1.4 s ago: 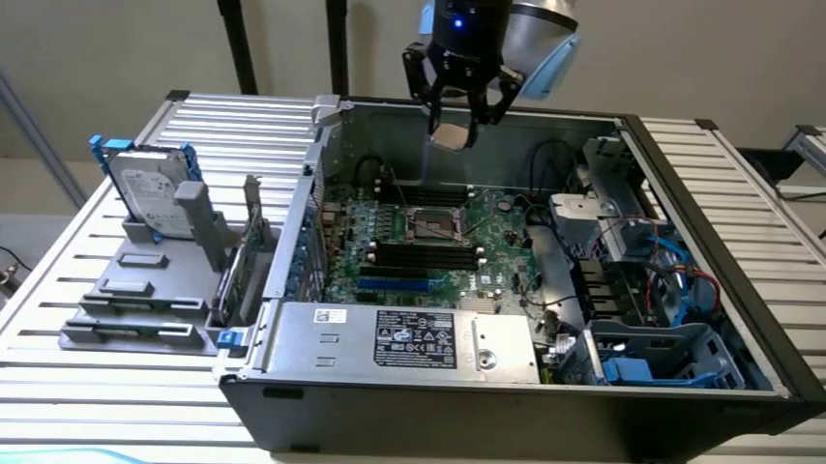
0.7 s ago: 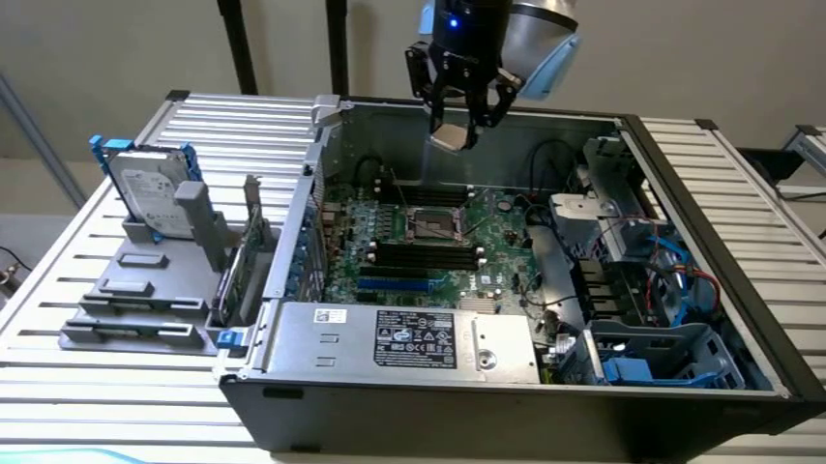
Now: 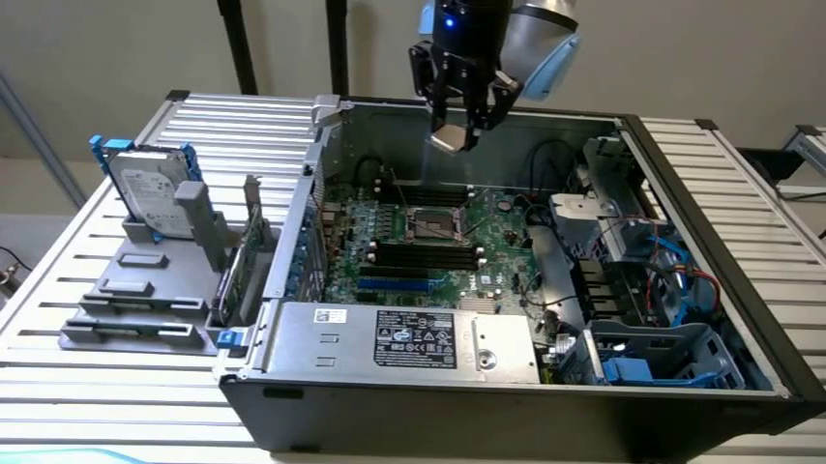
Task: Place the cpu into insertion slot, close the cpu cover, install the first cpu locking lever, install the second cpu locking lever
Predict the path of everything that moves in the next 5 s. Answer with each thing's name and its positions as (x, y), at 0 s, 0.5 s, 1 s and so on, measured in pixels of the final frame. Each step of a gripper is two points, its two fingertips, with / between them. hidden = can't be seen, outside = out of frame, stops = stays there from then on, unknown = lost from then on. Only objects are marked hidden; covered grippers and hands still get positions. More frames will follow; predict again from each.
gripper: (467, 149)/(439, 135) (466, 151)/(440, 135) (466, 152)/(442, 135) (465, 153)/(444, 135) (464, 154)/(445, 135) (463, 155)/(447, 136) (462, 156)/(449, 137) (460, 157)/(450, 137) (459, 159)/(452, 138) stops

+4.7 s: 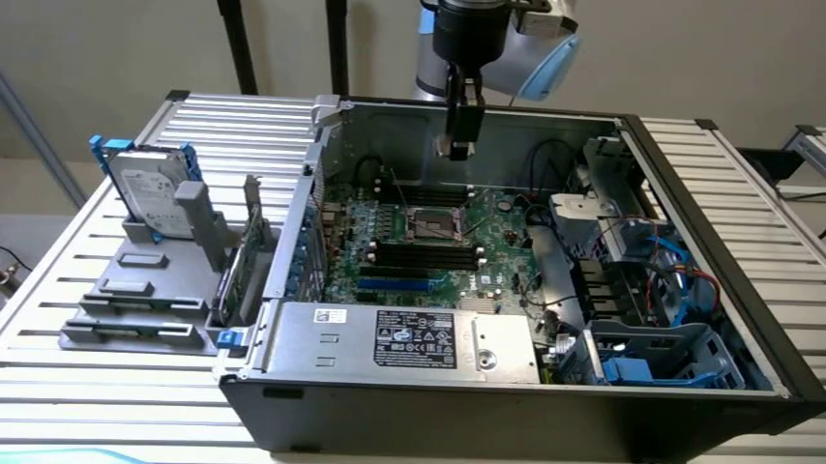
square silver CPU: (453, 147) (452, 150) (451, 152) (450, 156) (449, 162) (448, 169) (448, 175) (447, 181) (446, 186) (445, 192) (444, 197)
gripper: (457, 161)/(453, 141) (454, 164)/(450, 144) (452, 166)/(449, 145) (451, 171)/(448, 151) (450, 178)/(446, 157) (449, 184)/(445, 163) (448, 190)/(445, 169) (447, 196)/(444, 175) (446, 202)/(443, 180) (445, 207)/(442, 186) (444, 212)/(441, 191)

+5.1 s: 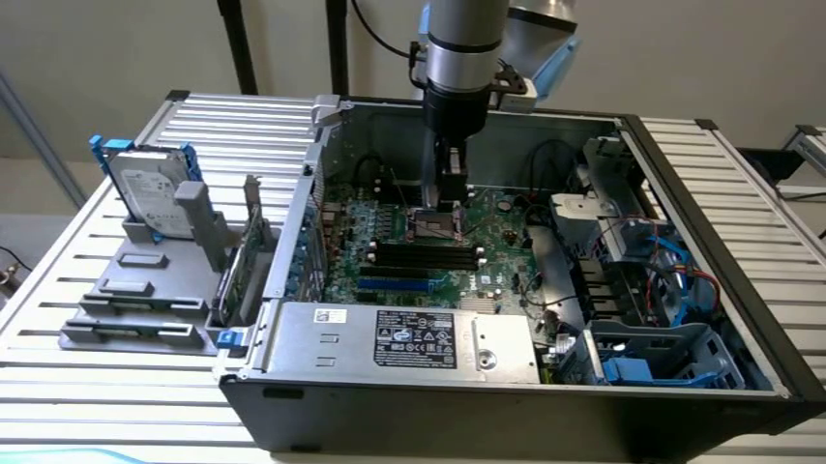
square silver CPU: (444, 198) (443, 204) (442, 209) (440, 214) (439, 218) stops
gripper: (444, 213)/(441, 192) (443, 218)/(440, 197) (442, 223)/(439, 202) (440, 228)/(438, 207) (439, 233)/(437, 212) (438, 237)/(436, 216) stops

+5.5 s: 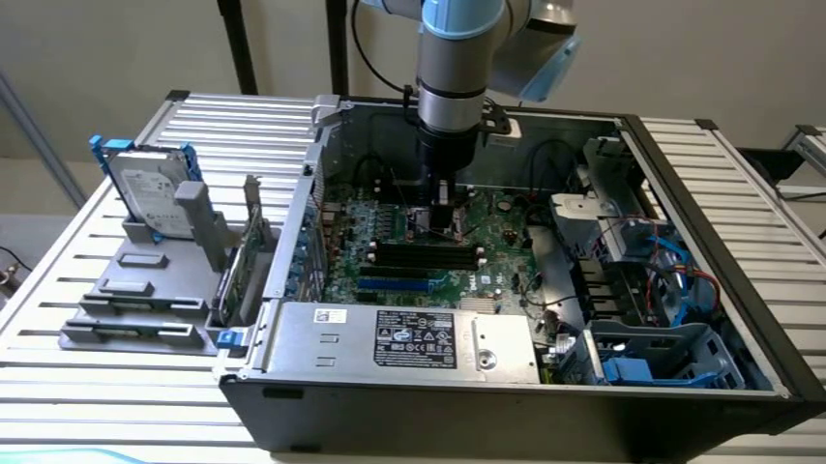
gripper: (435, 239)/(434, 219) (435, 240)/(434, 219) (436, 240)/(435, 219) (436, 240)/(435, 219) (436, 241)/(435, 216) (437, 233)/(436, 209) (431, 227)/(431, 210) (416, 224)/(416, 215) (404, 219)/(404, 219) stops

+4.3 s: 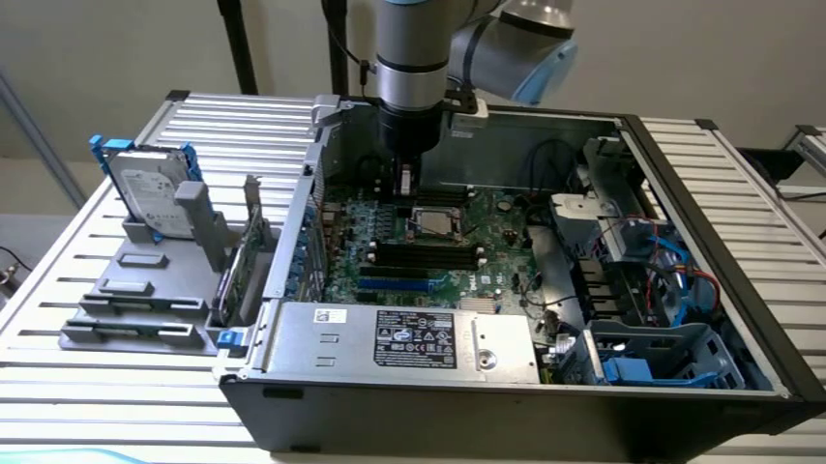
gripper: (404, 219)/(404, 219) (404, 219)/(404, 219) (404, 219)/(404, 219) (406, 219)/(406, 219) (421, 218)/(421, 218) (437, 214)/(437, 214) (454, 209)/(454, 209) (471, 203)/(471, 203) (488, 198)/(488, 198) (503, 199)/(503, 198) (510, 203)/(510, 203)

